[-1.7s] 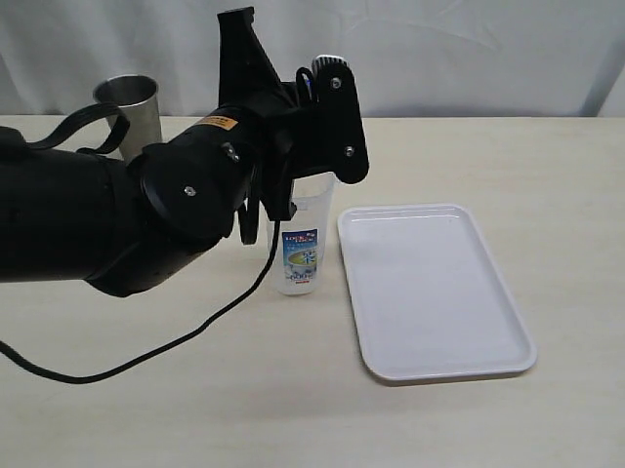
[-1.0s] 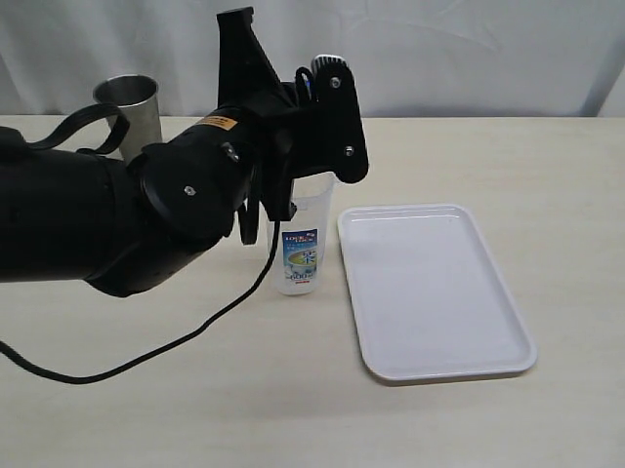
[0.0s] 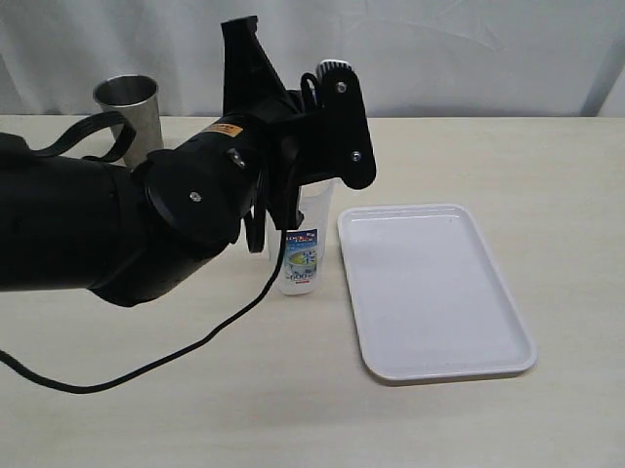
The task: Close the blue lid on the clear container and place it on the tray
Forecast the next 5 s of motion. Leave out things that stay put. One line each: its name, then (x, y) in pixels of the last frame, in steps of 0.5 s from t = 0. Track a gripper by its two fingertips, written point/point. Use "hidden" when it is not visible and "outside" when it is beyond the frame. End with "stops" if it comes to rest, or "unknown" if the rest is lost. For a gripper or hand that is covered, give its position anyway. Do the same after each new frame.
blue lid: (296, 115) (281, 103) (286, 106) (289, 107) (280, 105) (283, 103) (283, 129) (289, 136) (291, 133) (291, 140) (290, 150)
robot's left gripper: (300, 92)/(302, 99) (287, 77)/(288, 84) (294, 94)/(296, 101) (293, 88)/(294, 95) (281, 93)/(283, 99) (282, 86)/(284, 93) (275, 121)/(276, 127) (283, 116)/(284, 123) (288, 116)/(289, 123) (291, 121)/(292, 128) (280, 138)/(281, 145)

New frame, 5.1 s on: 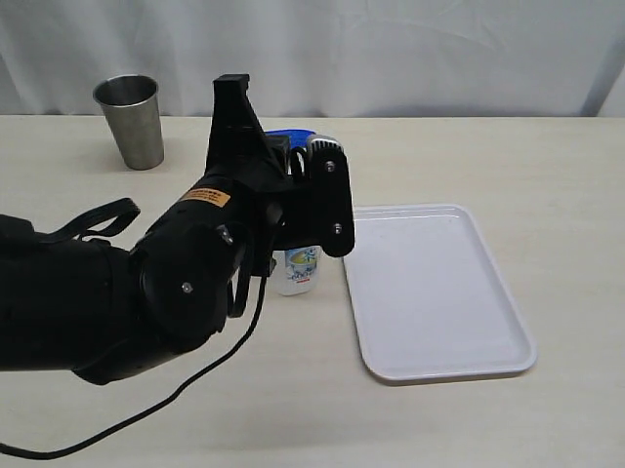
blue lid: (290, 151) (295, 161) (293, 157) (294, 159) (296, 163) (288, 157) (272, 143) (270, 119) (287, 124) (282, 133) (289, 157)
robot's left gripper: (280, 139)/(281, 145) (292, 160)/(293, 166) (296, 181)/(297, 188) (295, 181)/(296, 187) (291, 167)/(292, 174) (286, 137)/(287, 144) (251, 120)/(253, 127) (253, 69)/(255, 76) (291, 109)/(292, 116) (281, 113)/(282, 120) (280, 145)/(281, 151)

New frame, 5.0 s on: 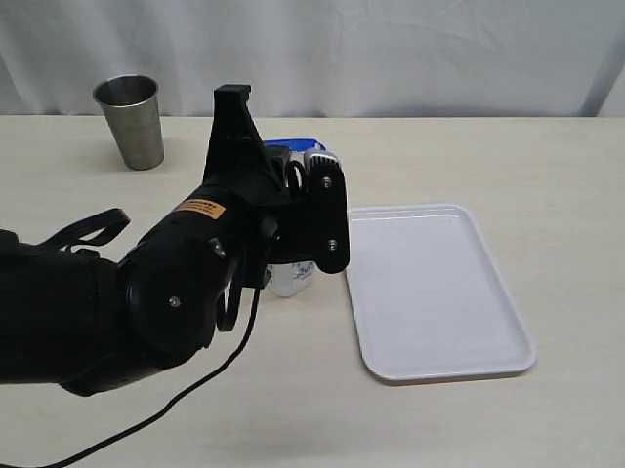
robot's left gripper: (281, 148)/(281, 155) (283, 172)/(283, 178) (288, 189)/(289, 195) (287, 198)/(288, 205) (286, 195)/(287, 201) (290, 200)/(291, 207) (288, 197)/(289, 204) (296, 202)/(297, 209) (292, 204)/(293, 211) (290, 191)/(296, 226) (275, 185)/(284, 224)

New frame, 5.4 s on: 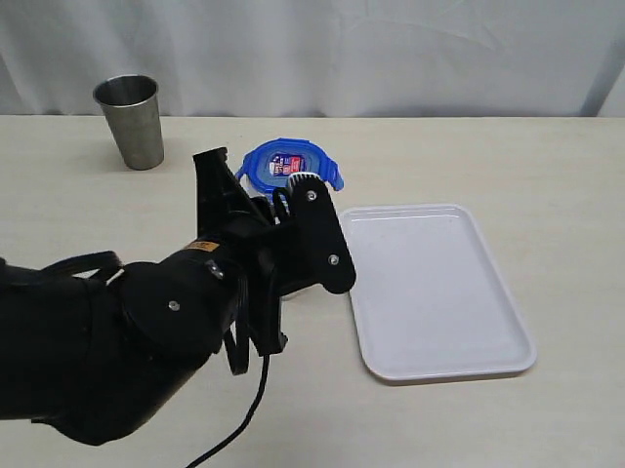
robot's left gripper: (265, 204)/(278, 242) (231, 159)/(238, 167) (167, 76)/(170, 78) (156, 113)/(158, 114) (222, 143)/(224, 144) (243, 149)/(244, 151) (249, 161)/(250, 163) (249, 167)/(250, 169) (247, 156)/(248, 158) stops
robot's right gripper: outside outside outside outside (497, 204)/(501, 203) (349, 268)/(351, 267) (333, 281)/(335, 279) (335, 283)/(338, 281) stops

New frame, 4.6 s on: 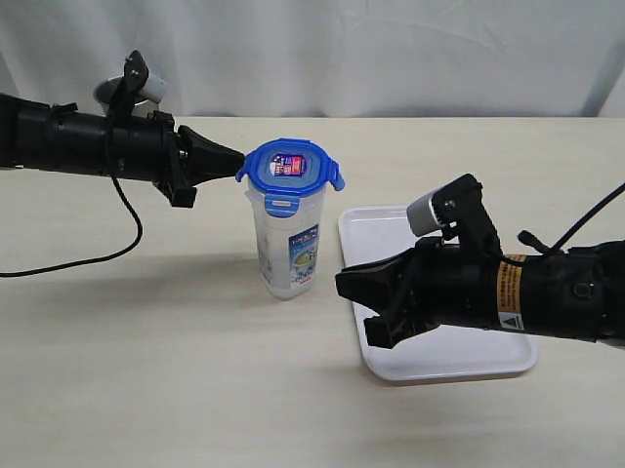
robot's left gripper: (245, 160)/(246, 162) (244, 157)/(245, 159) (238, 169)/(239, 171) (227, 148)/(229, 149) (227, 148)/(228, 149) (230, 146)/(232, 147) (231, 136)/(232, 137) (257, 153)/(258, 155) (255, 165)/(257, 167) (243, 170)/(245, 172) (241, 176)/(242, 178)
robot's right gripper: (336, 283)/(339, 281) (339, 284)/(342, 282) (340, 284)/(343, 282) (343, 213)/(346, 212) (335, 194)/(339, 193) (339, 199)/(342, 198) (331, 217)/(335, 216) stops

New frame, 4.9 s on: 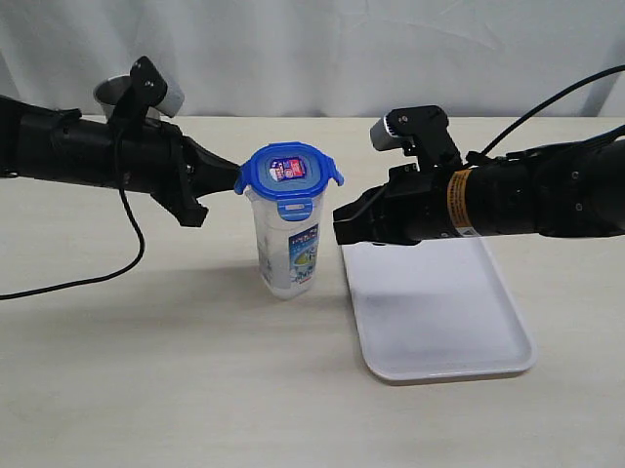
robot's left gripper: (243, 174)/(244, 176) (234, 179)/(235, 181) (234, 185)/(235, 187) (234, 182)/(235, 184) (236, 185)/(238, 187) (238, 189)/(239, 191) (215, 188)/(217, 190) (177, 187)/(179, 189) (69, 100)/(72, 101) (132, 12)/(135, 13) outside
robot's right gripper: (332, 217)/(336, 216) (332, 217)/(336, 216) (336, 217)/(339, 216) (337, 217)/(340, 216) (337, 217)/(340, 216) (337, 217)/(340, 216) (376, 157)/(379, 156) (496, 19)/(501, 17) (474, 98)/(479, 97) (465, 123)/(469, 122) (454, 120)/(458, 119)

